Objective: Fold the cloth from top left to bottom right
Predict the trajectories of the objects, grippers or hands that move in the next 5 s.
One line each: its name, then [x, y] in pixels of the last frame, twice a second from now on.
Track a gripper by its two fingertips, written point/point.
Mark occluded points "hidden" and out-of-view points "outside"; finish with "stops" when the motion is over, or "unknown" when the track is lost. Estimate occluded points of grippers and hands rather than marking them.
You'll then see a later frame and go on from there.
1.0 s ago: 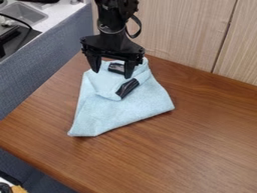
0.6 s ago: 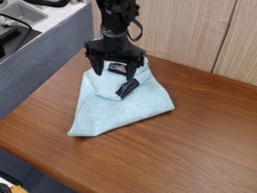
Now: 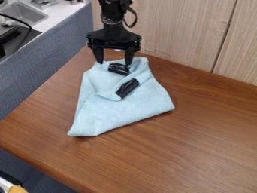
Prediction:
light blue cloth with black tape: [117, 96] [117, 96] [117, 96] [116, 95] [115, 92] [115, 90] [117, 103] [116, 112] [116, 116] [116, 115] [115, 112]
black robot gripper: [101, 64]/[128, 66] [106, 69]/[131, 70] [108, 71]/[126, 71] [110, 68]/[121, 68] [110, 56]/[119, 56] [117, 52]/[125, 52] [125, 81]/[133, 82] [119, 107]/[127, 108] [112, 122]/[122, 124] [102, 113]/[130, 119] [102, 91]/[136, 99]

